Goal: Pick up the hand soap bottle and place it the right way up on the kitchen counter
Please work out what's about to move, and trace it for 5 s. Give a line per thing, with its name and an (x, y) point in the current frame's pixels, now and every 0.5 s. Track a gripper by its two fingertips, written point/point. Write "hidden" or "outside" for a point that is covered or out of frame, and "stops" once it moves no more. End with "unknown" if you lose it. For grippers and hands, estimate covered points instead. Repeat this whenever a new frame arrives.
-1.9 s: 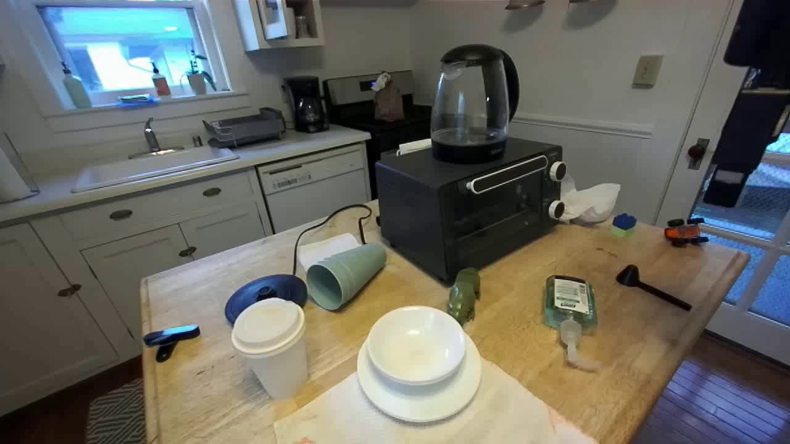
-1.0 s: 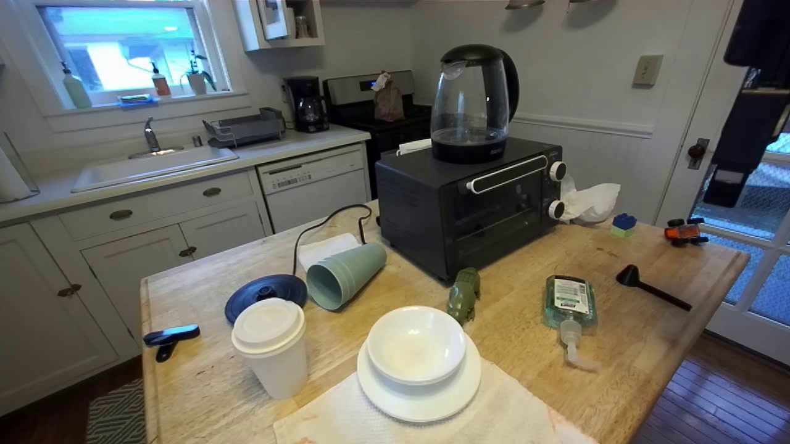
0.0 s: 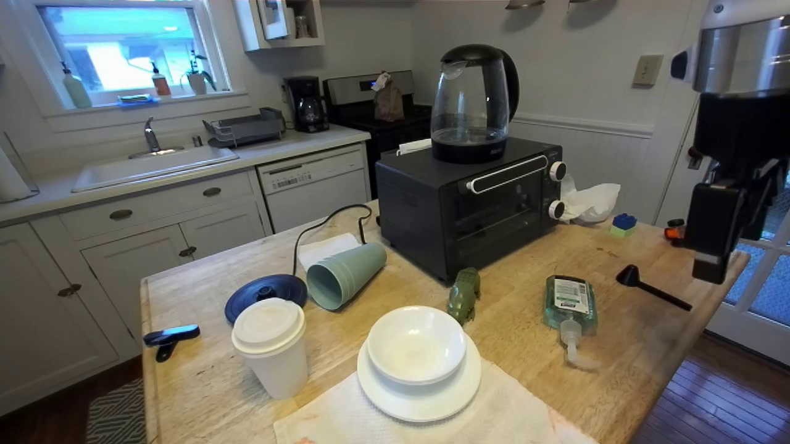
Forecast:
gripper: (744, 237)/(708, 277) (737, 249)/(679, 279) (676, 290)/(603, 295) (655, 314)/(583, 312) (666, 323)/(592, 322) (634, 326)/(567, 319) (612, 339)/(546, 326) (597, 343)/(549, 333) (583, 344)/(562, 340) (581, 345)/(560, 339) (586, 332)/(565, 326)

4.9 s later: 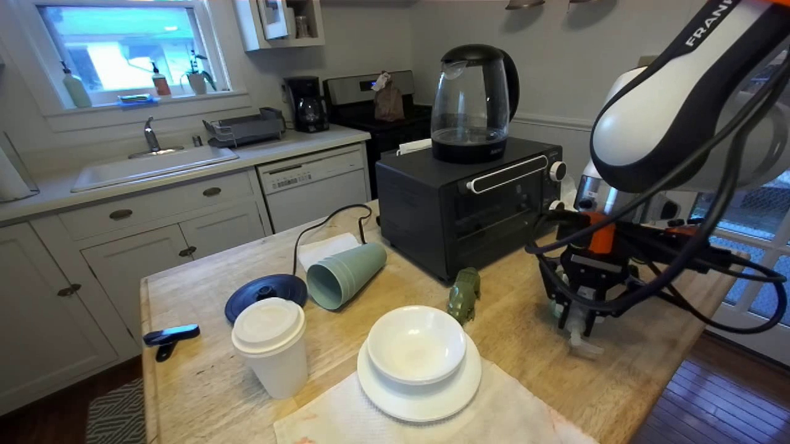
clear green pump soap bottle: (578, 307) (593, 290) (604, 276) (602, 270) (608, 271) (612, 276) (612, 291) (609, 302) (608, 308) stops
gripper: (584, 334)/(563, 328) (605, 316)/(584, 310) (611, 301)/(591, 294) (606, 293)/(584, 286) (616, 278)/(594, 270) (626, 275)/(602, 265) (630, 278)/(605, 267) (633, 287)/(608, 276) (629, 290)/(604, 280) (632, 296)/(607, 286) (642, 297)/(600, 281)

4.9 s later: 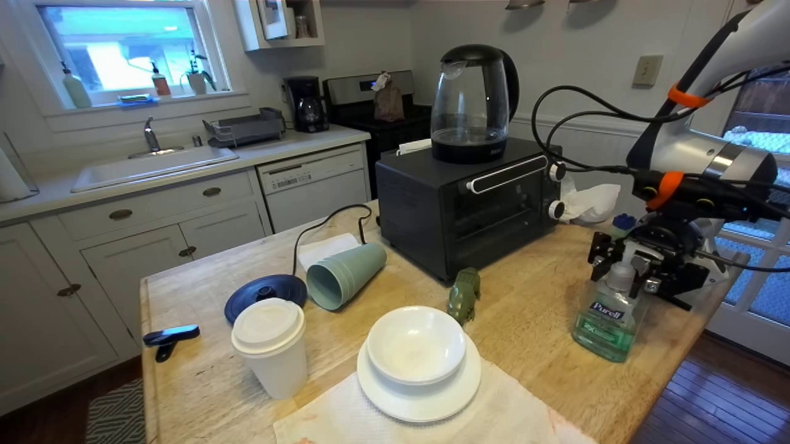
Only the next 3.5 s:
gripper: (638, 297)/(602, 283) (661, 295)/(589, 267) (675, 279)/(597, 259) (686, 268)/(607, 259) (665, 271)/(593, 263) (672, 257)/(601, 248) (696, 232)/(619, 224) (707, 218)/(627, 209)

